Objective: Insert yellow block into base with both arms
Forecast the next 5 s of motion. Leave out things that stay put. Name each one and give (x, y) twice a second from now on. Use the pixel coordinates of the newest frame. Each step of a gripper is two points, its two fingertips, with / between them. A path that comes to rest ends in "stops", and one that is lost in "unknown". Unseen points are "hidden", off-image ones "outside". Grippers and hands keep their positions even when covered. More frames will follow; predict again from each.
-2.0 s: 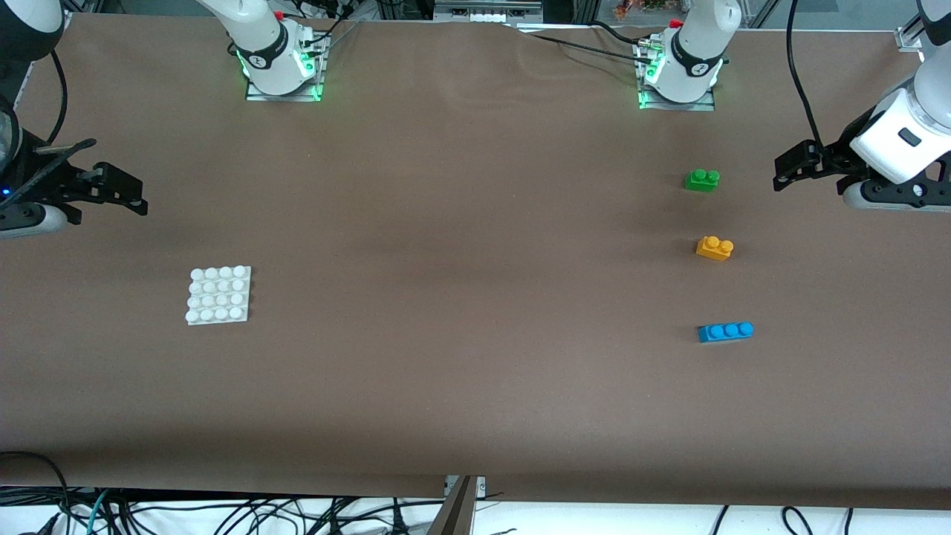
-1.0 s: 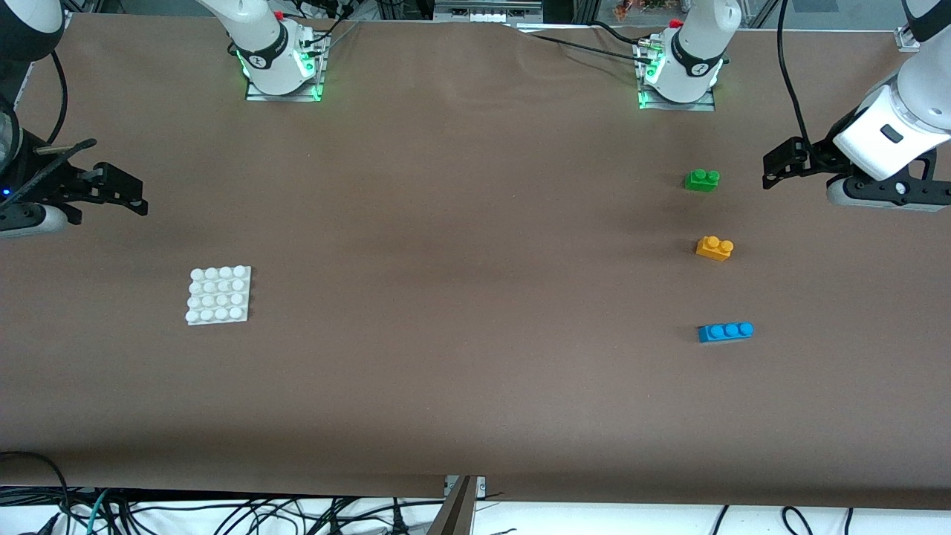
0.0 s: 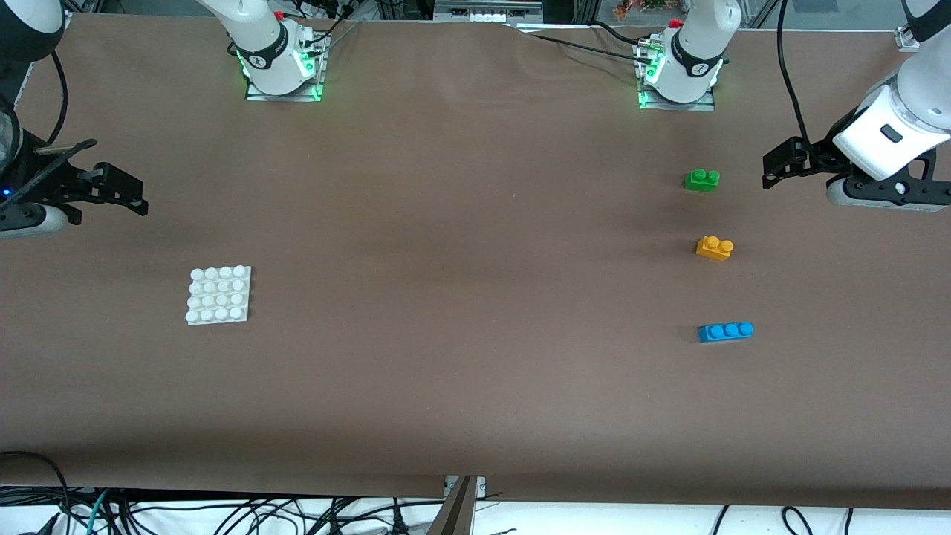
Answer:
robot's right gripper: (83, 218)/(143, 210) (83, 218)/(143, 210) (83, 218)/(143, 210) (83, 218)/(143, 210) (82, 218)/(143, 210) (81, 221)/(142, 214) (103, 236)/(160, 229) (111, 252)/(165, 248) (141, 265)/(188, 262) (157, 277)/(200, 275) (166, 291)/(208, 289)

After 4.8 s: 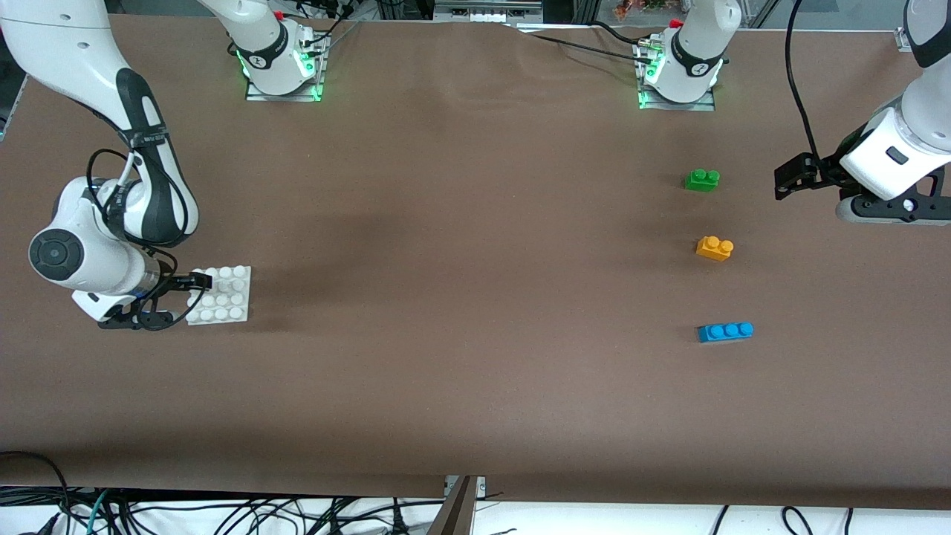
white studded base: (218, 294) (218, 294) (218, 294) (218, 294) (218, 294) (218, 294) (218, 294) (218, 294) (223, 295) (234, 295) (259, 296)
robot's right gripper: (162, 288)/(205, 286) (170, 291)/(212, 290) (176, 293)/(216, 292) (182, 295)/(222, 293) (185, 294)/(225, 293) (187, 295)/(226, 293) (187, 295)/(227, 293) (188, 294)/(228, 292) (189, 293)/(228, 291) (199, 294)/(237, 292) (229, 296)/(267, 292)

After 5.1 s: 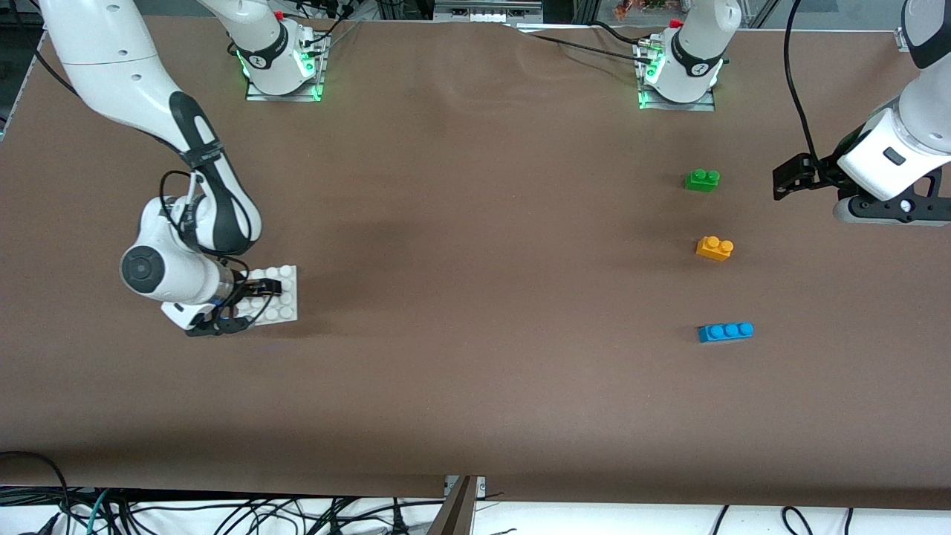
white studded base: (267, 296) (314, 292) (351, 284) (387, 278) (423, 272) (449, 267) stops
robot's right gripper: (237, 296)/(275, 292) (284, 295)/(321, 289) (322, 287)/(359, 280) (367, 275)/(405, 272) (409, 265)/(447, 263) (442, 251)/(479, 249) (443, 258)/(481, 255) (406, 278)/(446, 277) (393, 276)/(430, 274) (393, 276)/(401, 276) (405, 271)/(407, 271)

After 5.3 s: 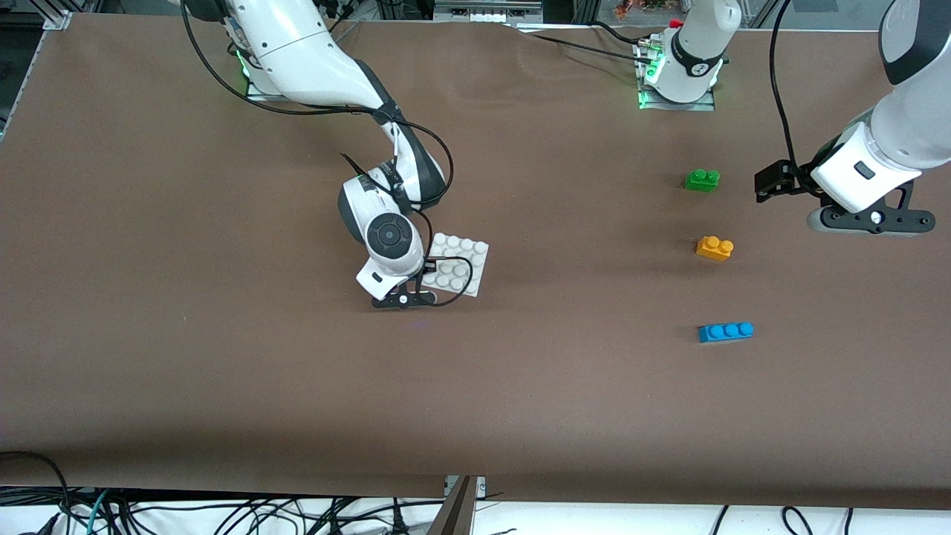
white studded base: (455, 265) (457, 265) (466, 261) (475, 258) (484, 254) stops
robot's right gripper: (407, 274)/(409, 274) (419, 276)/(422, 276) (431, 276)/(433, 276) (441, 275)/(444, 275) (453, 274)/(455, 275) (437, 282)/(440, 282) (381, 302)/(410, 300) (298, 310)/(347, 307) (257, 303)/(310, 300) (168, 277)/(223, 276) (104, 249)/(167, 246)

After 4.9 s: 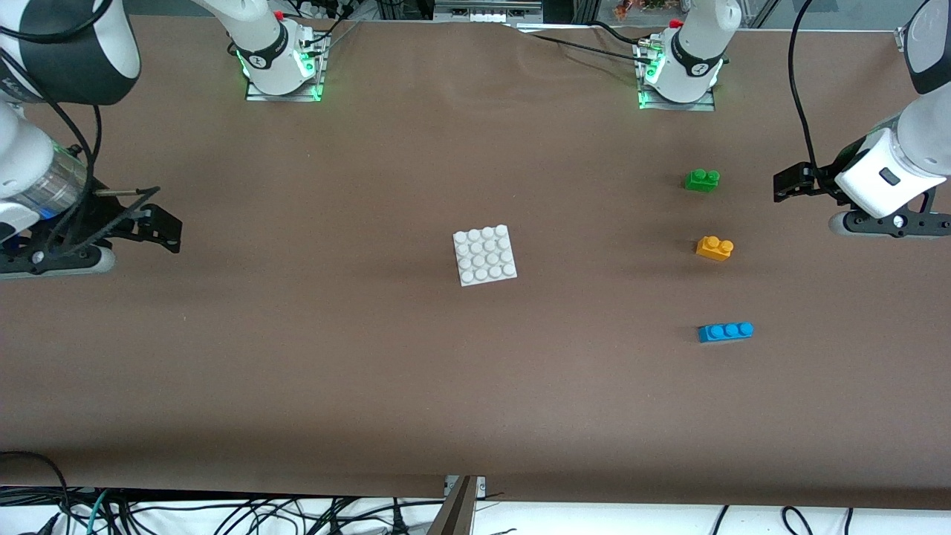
robot's left gripper: (778, 195)/(835, 198) (778, 195)/(836, 197) (778, 195)/(836, 198) (777, 190)/(834, 194) (774, 195)/(823, 206) (743, 225)/(783, 237) (711, 219)/(749, 229) (704, 225)/(742, 235) (696, 237)/(734, 245) stops
robot's right gripper: (110, 250)/(173, 247) (95, 233)/(158, 229) (95, 231)/(158, 225) stops

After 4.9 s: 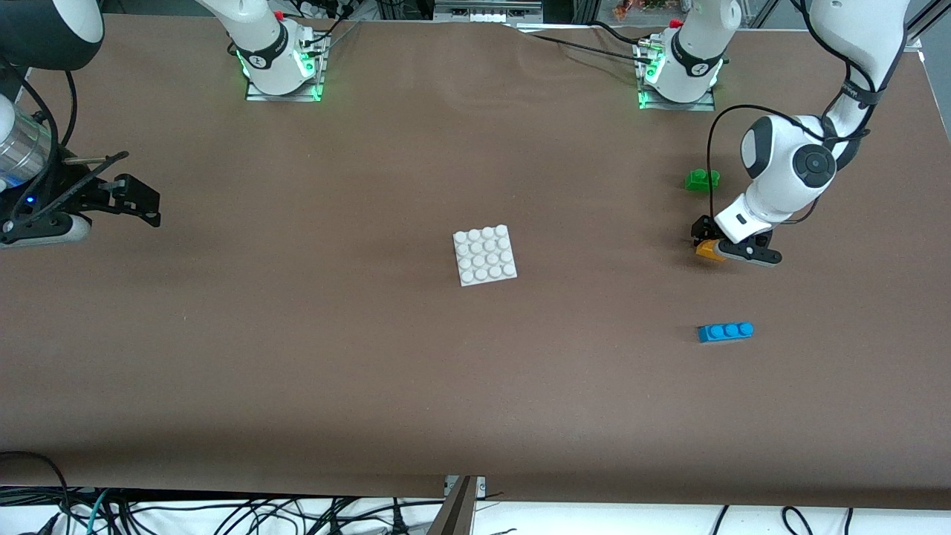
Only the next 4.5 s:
yellow block: (715, 248) (715, 252) (708, 256) (643, 246) (562, 232) hidden hidden hidden hidden hidden
robot's left gripper: (697, 242)/(731, 250) (703, 248)/(730, 254) (712, 254)/(740, 259) (633, 243)/(663, 246) (530, 225)/(559, 224) (500, 242)/(528, 238) (469, 235)/(497, 230) (472, 234)/(499, 230) (473, 235)/(500, 230) (471, 244)/(497, 238)

